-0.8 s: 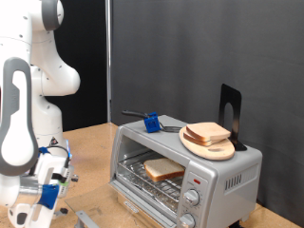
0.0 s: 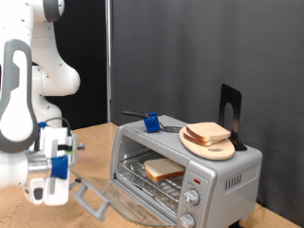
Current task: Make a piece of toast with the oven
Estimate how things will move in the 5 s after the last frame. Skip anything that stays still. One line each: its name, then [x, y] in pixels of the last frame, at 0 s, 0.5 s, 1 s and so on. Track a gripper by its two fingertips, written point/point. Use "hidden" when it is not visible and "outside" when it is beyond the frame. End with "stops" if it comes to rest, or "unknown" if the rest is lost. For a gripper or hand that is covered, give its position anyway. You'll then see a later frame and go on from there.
glass oven door with handle: [119, 200] [130, 184] [140, 177] [148, 171] stops
gripper: [81, 180]/[83, 152] [95, 159]/[94, 130] [112, 140]/[110, 112] [99, 138]/[100, 110] [86, 143]/[90, 114] [96, 158]/[102, 126] [99, 157]/[105, 126] [102, 169]/[114, 139] [113, 181]/[125, 149] [118, 206]/[133, 174] [126, 212]/[140, 178]

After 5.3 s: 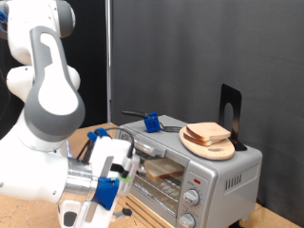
gripper: [130, 213]/[143, 179] [145, 225]/[153, 187] outside/[161, 195] outside/[173, 198] outside/[179, 213] outside/[187, 213] outside/[191, 211] outside/[192, 212] outside/[189, 219] [187, 226]/[188, 223] [187, 225]/[187, 221]

